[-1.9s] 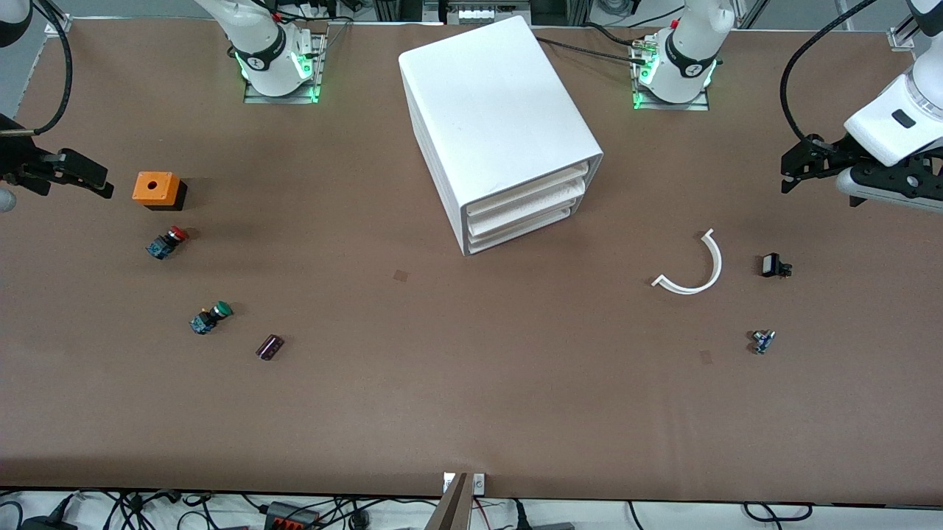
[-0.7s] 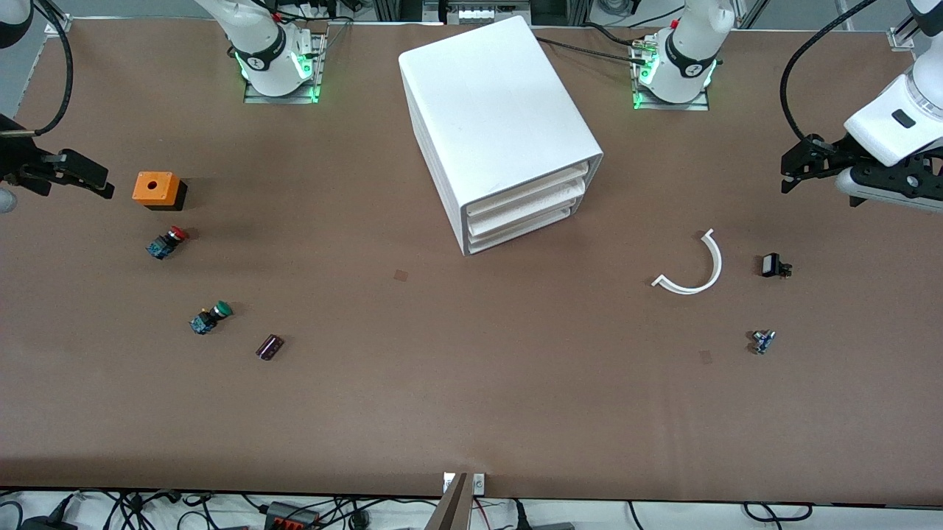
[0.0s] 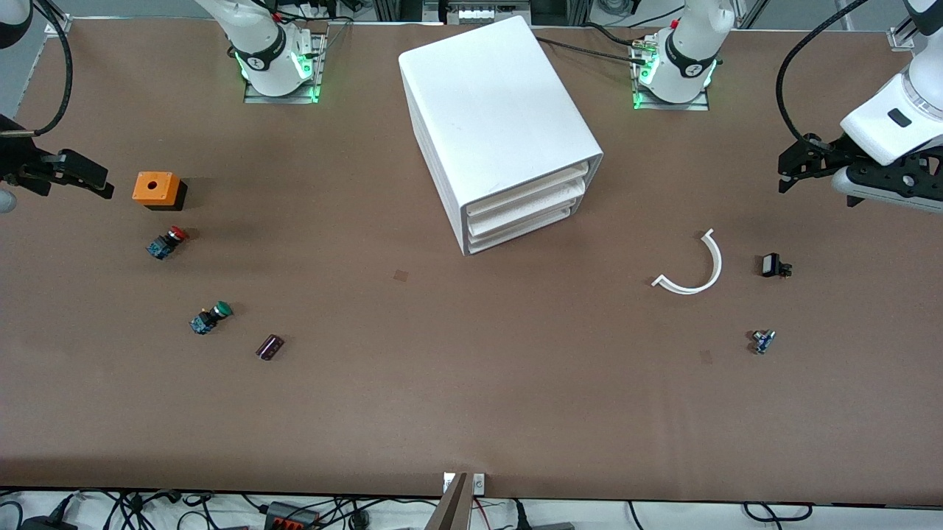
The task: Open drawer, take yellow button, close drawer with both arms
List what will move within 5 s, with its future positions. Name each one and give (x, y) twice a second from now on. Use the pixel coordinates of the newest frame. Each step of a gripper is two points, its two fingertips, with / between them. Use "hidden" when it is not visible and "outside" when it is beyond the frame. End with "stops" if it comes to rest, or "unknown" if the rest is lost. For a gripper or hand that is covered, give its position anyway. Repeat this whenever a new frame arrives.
white drawer: (520, 171) (520, 171) (520, 171) (520, 171) (520, 171) (520, 171) (520, 171) (520, 171) (520, 171) (528, 183) (536, 197)
robot's left gripper: (782, 189)/(845, 202) (777, 188)/(840, 201) (776, 187)/(838, 196) (733, 166)/(786, 179) (663, 135)/(699, 155) (600, 177)/(616, 202) (568, 189)/(571, 214) (554, 181)/(556, 201) (546, 176)/(547, 192) (544, 181)/(544, 185) (568, 214)/(568, 219)
robot's right gripper: (50, 191)/(108, 194) (50, 191)/(108, 194) (59, 195)/(116, 198) (106, 203)/(161, 206) (173, 207)/(222, 223) (195, 208)/(239, 231) (193, 206)/(231, 237) (180, 208)/(216, 241) (185, 207)/(218, 241) (188, 206)/(220, 242) (255, 211)/(280, 252)

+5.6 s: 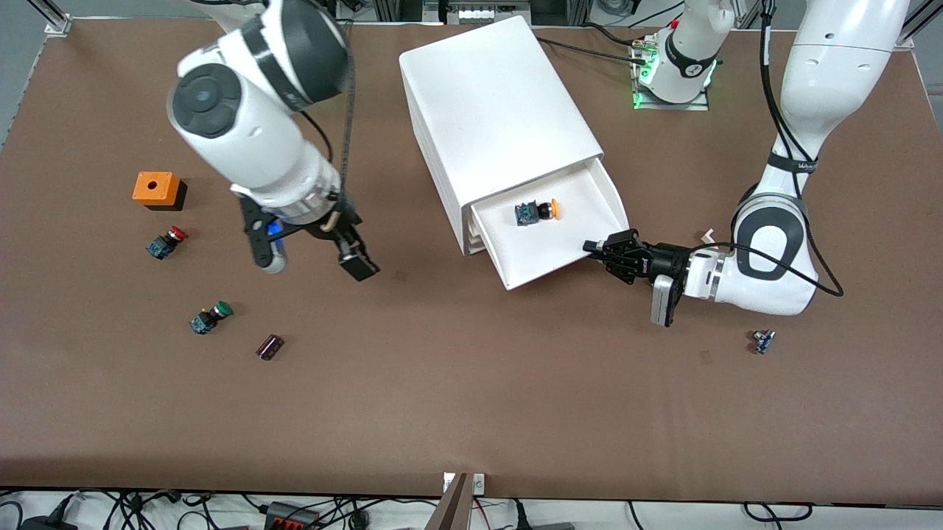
robot's left gripper: (583, 247)/(584, 251) (585, 250)/(586, 255) (594, 262)/(596, 270) (611, 255)/(616, 280) (667, 242)/(694, 264) (707, 253)/(753, 277) (719, 273)/(773, 285) stops
robot's right gripper: (357, 226)/(373, 271) (423, 217)/(430, 264) (473, 215)/(475, 262) (484, 213)/(484, 260) (509, 216)/(506, 261) (522, 211)/(518, 255) (531, 204)/(527, 247) stops

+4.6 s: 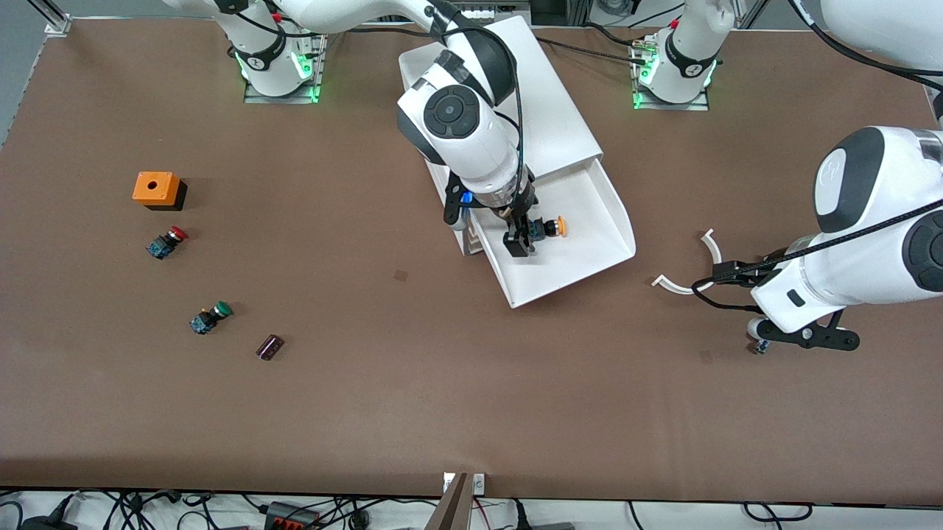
yellow push button: (544, 230) (544, 230) (544, 230) (544, 230) (545, 231) (548, 237) (522, 244) (496, 251) (462, 255) (397, 251) (332, 248)
robot's left gripper: (720, 278)/(775, 285) (720, 278)/(775, 285) (720, 279)/(775, 285) (720, 279)/(775, 285) (720, 279)/(775, 285) (720, 279)/(775, 285) (721, 279)/(776, 285) (714, 285)/(767, 278) (668, 301)/(712, 284) (616, 323)/(660, 305) (573, 303)/(614, 285)
robot's right gripper: (533, 206)/(529, 250) (532, 207)/(531, 250) (529, 217)/(528, 260) (529, 219)/(529, 262) (534, 218)/(535, 260) (540, 230)/(540, 249) (545, 235)/(545, 254) (503, 252)/(504, 272) (448, 257)/(457, 275) (368, 263)/(383, 276) (307, 255)/(325, 259)

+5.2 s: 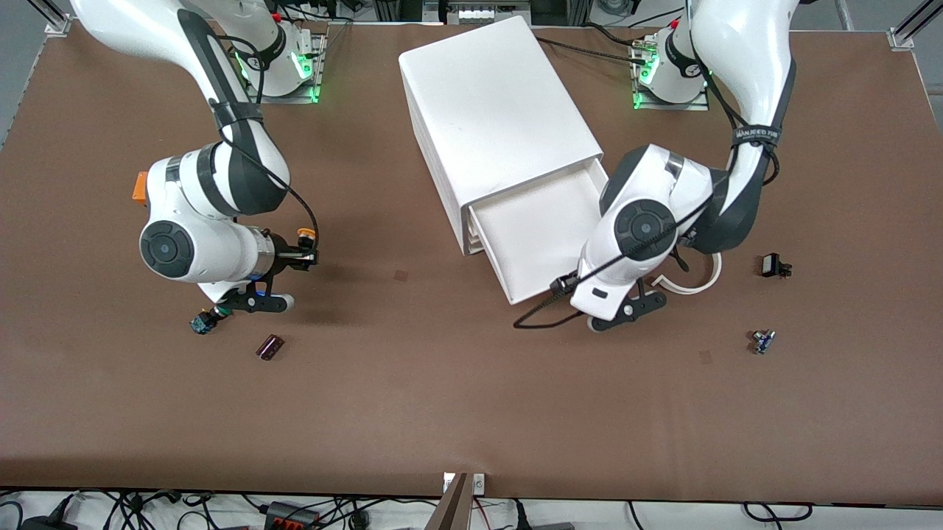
white drawer: (550, 225) (532, 190) (522, 173) stops
robot's left gripper: (564, 287)/(606, 271) (543, 236)/(586, 224) (532, 223)/(574, 211) (519, 206)/(560, 195) (568, 239)/(613, 231) (656, 253)/(710, 253) (750, 224)/(808, 238) (775, 202)/(835, 216) (771, 192)/(830, 206) stops
robot's right gripper: (293, 257)/(311, 258) (286, 263)/(303, 259) (295, 265)/(311, 261) (294, 277)/(318, 271) (252, 281)/(296, 276) (177, 275)/(229, 274) (95, 262)/(151, 268) (24, 245)/(84, 251) (23, 229)/(85, 233) (48, 202)/(107, 206) (51, 194)/(110, 197)

